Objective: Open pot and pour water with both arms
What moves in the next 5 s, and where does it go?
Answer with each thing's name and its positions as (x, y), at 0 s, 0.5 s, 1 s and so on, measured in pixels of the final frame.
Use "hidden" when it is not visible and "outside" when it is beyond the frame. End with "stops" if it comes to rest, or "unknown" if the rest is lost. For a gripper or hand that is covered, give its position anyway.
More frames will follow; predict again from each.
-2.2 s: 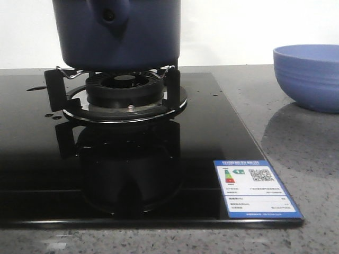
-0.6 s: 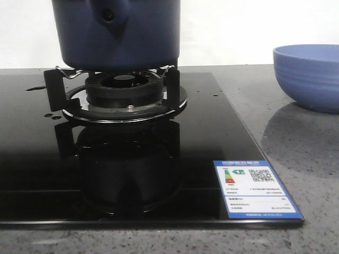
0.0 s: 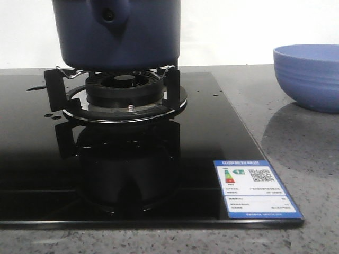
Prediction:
light blue ribbed bowl: (317, 78) (317, 78) (317, 78) (317, 78) (317, 78) (317, 78) (317, 78) (316, 77) (305, 39) (290, 3) hidden

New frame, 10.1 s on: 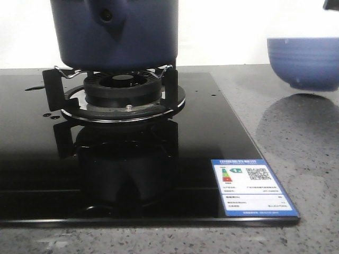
light blue ribbed bowl: (310, 62) (310, 71) stops

